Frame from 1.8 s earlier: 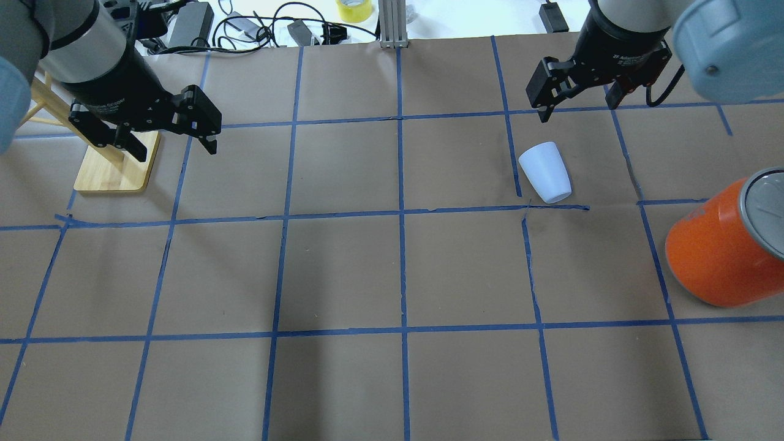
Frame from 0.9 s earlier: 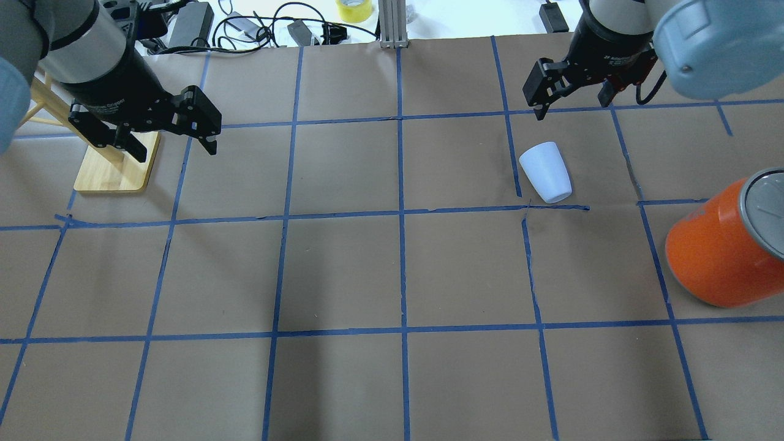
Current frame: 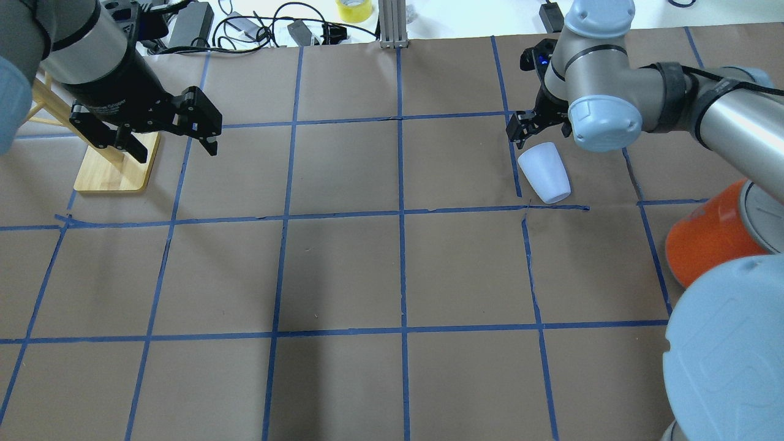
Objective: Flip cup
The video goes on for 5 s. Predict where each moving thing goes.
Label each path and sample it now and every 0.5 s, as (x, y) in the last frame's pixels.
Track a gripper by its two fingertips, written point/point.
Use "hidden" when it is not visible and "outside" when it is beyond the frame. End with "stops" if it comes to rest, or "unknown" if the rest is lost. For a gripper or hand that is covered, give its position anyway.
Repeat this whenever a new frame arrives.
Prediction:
pale blue cup: (545, 172) (545, 172) (545, 172) (545, 172) (546, 172) (537, 165) (471, 170) (423, 184) (383, 200) (372, 205) (369, 205)
robot's right gripper: (520, 143)/(563, 132) (524, 165)/(564, 156) (522, 170)/(562, 162) (521, 172)/(561, 163) (521, 174)/(559, 165) (517, 163)/(552, 153) (447, 166)/(479, 150) (385, 196)/(408, 169) (372, 217)/(379, 184) (362, 226)/(366, 193) (360, 223)/(363, 190)

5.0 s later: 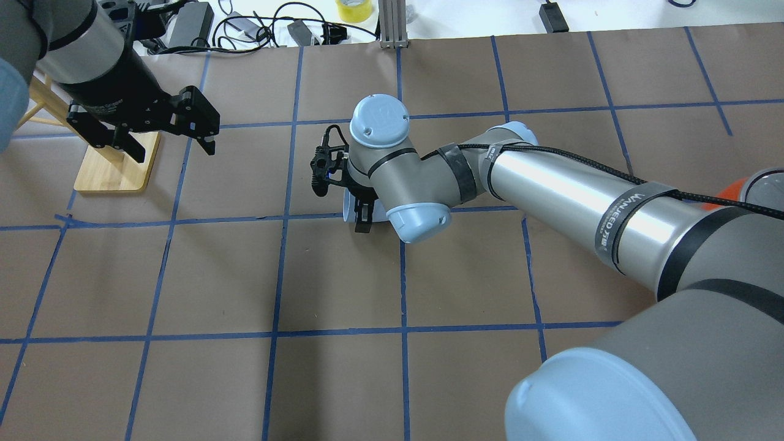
robot's left gripper: (146, 157)/(210, 150) (146, 157)/(210, 150) (147, 157)/(211, 149) (148, 157)/(212, 149) (159, 163)/(220, 154) (230, 172)/(277, 158) (282, 184)/(319, 167) (310, 189)/(342, 169) (325, 199)/(356, 179) (339, 201)/(366, 182) (357, 198)/(368, 190)
robot's right gripper: (361, 223)/(363, 190) (363, 224)/(366, 186) (362, 222)/(366, 182) (367, 207)/(373, 165) (421, 172)/(437, 127) (467, 135)/(504, 92) (509, 136)/(559, 102) (516, 135)/(577, 113) (527, 124)/(591, 114) (540, 126)/(607, 118) (541, 126)/(608, 120)

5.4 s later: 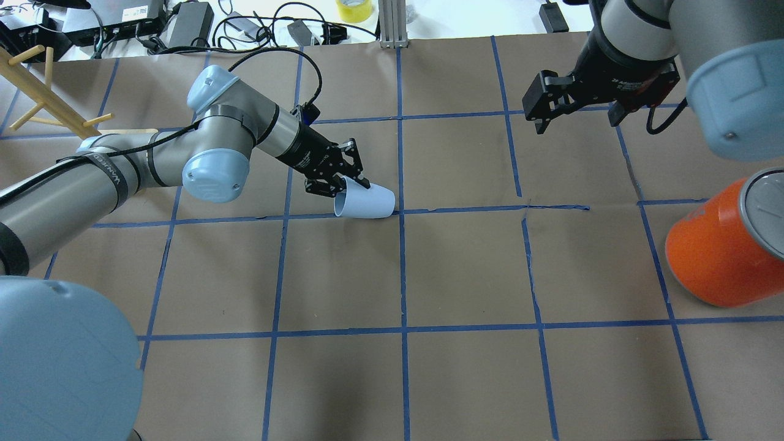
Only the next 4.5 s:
pale blue cup: (364, 200) (334, 174) (284, 150) (240, 141) (229, 142) stops
robot's left gripper: (362, 187)/(367, 183) (346, 159)/(349, 157) (283, 134)/(286, 133) (244, 134)/(248, 134) (241, 137)/(245, 137) (237, 141)/(241, 141) (222, 137)/(248, 136) (184, 122)/(235, 121) (151, 120)/(212, 118) (147, 140)/(211, 137)
robot's right gripper: (541, 127)/(608, 121) (541, 129)/(608, 122) (540, 125)/(607, 119) (539, 106)/(606, 101) (536, 100)/(602, 95) (536, 103)/(602, 98) stops

